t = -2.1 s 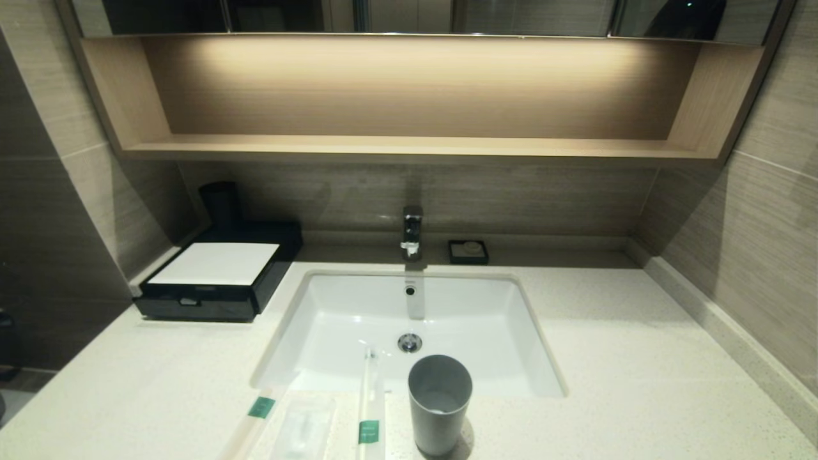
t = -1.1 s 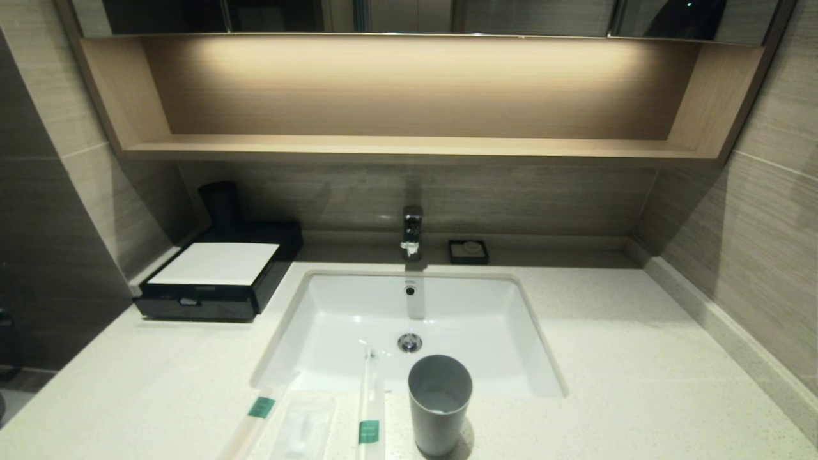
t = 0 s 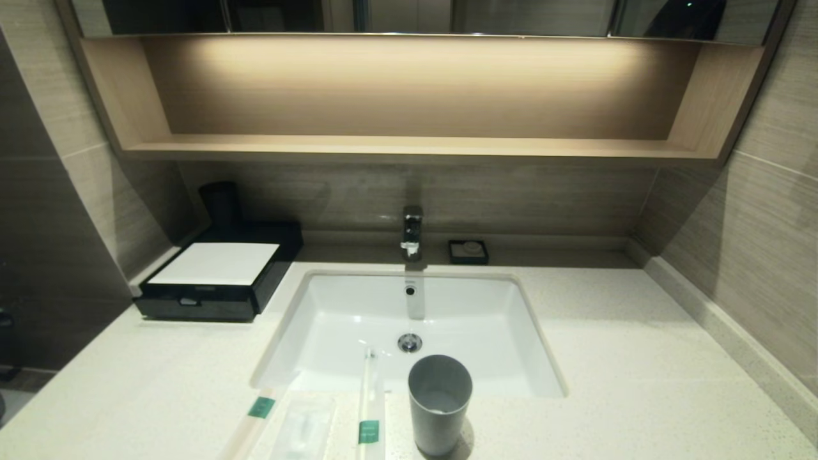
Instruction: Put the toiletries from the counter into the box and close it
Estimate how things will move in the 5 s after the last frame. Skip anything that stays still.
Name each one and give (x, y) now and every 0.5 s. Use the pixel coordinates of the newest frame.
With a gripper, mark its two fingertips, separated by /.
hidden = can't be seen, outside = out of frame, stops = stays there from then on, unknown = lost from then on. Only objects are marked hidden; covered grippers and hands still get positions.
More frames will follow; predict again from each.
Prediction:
robot's left gripper: outside outside outside outside outside outside outside (15, 224)/(18, 224) (60, 234)/(63, 234) (101, 270)/(103, 270) (119, 288)/(120, 288)

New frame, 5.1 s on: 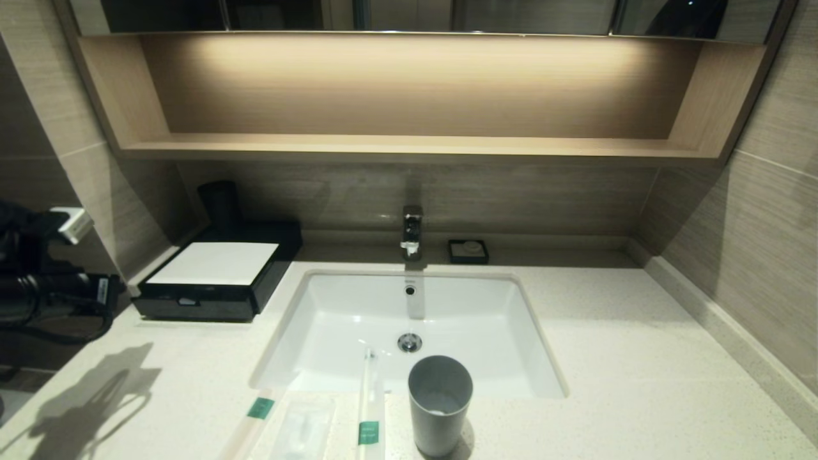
robot's left gripper: (122, 290)/(123, 290) (152, 302)/(154, 302) (166, 304)/(167, 304) (181, 306)/(182, 306) (184, 303)/(186, 303) (187, 304)/(188, 304) (188, 303)/(189, 303) (189, 303)/(190, 303) stops

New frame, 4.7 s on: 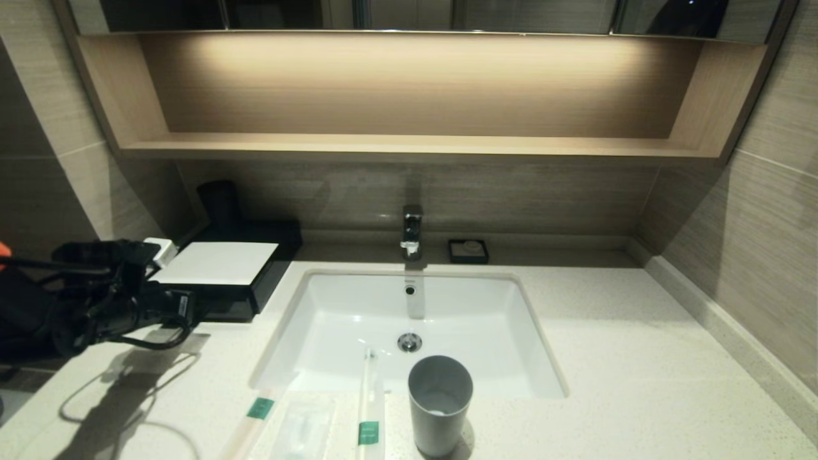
black box drawer: (211, 284) (211, 284) (211, 284) (211, 284) (211, 284) (207, 289) (204, 294) (201, 298) (198, 302) (194, 305) (190, 310)
robot's left gripper: (193, 298)/(194, 298) (195, 300)/(197, 300) (197, 299)/(198, 299) (197, 299)/(199, 299) (198, 299)/(199, 299) (199, 304)/(201, 304) (197, 314)/(198, 314) (194, 319)/(195, 319) (190, 328)/(192, 328) (187, 338)/(188, 338) (184, 340)/(186, 340)

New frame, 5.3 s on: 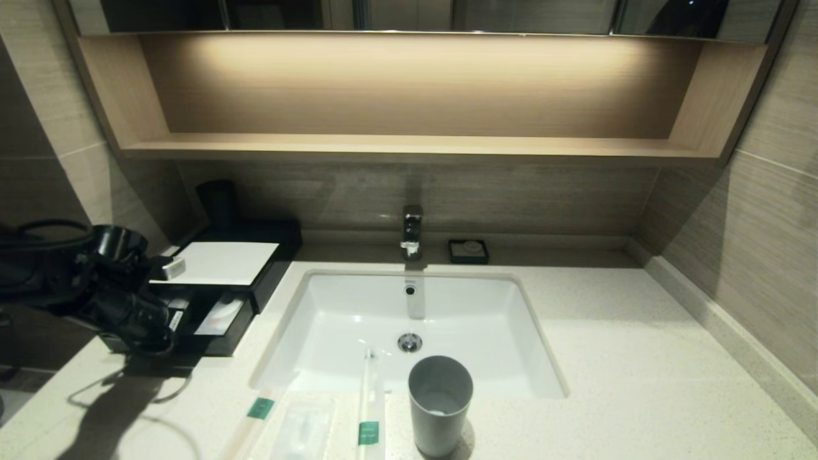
robot's left gripper: (182, 341)/(184, 341) (171, 346)/(173, 346) (164, 348)/(166, 348) (164, 326)/(166, 326) (170, 296)/(171, 297) (178, 296)/(180, 296) (144, 375)/(146, 376) outside outside outside outside

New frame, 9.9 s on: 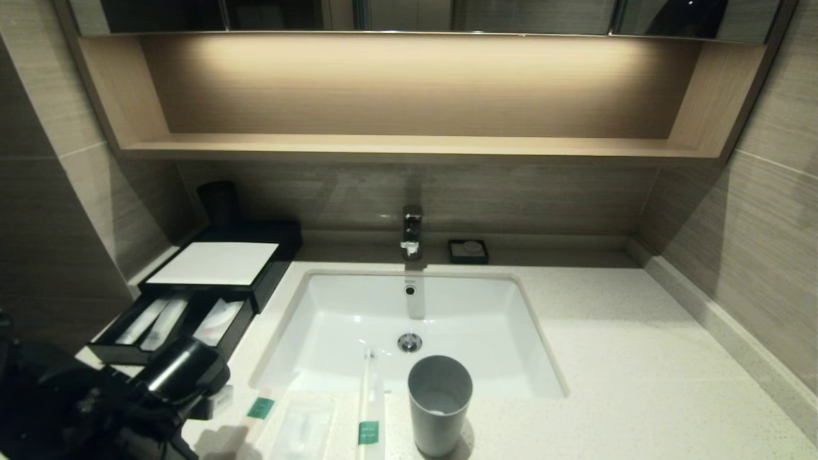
comb packet with green label: (247, 431) (247, 431) (247, 431) (231, 431) (211, 419) (176, 352) (144, 301) (132, 285) (127, 292) (122, 301) (125, 305)
robot's left gripper: outside outside outside outside outside (154, 426)/(173, 426) (119, 360)/(139, 359) (111, 342)/(129, 341) (92, 339)/(110, 339) (82, 349)/(100, 350) (82, 353)/(100, 354)

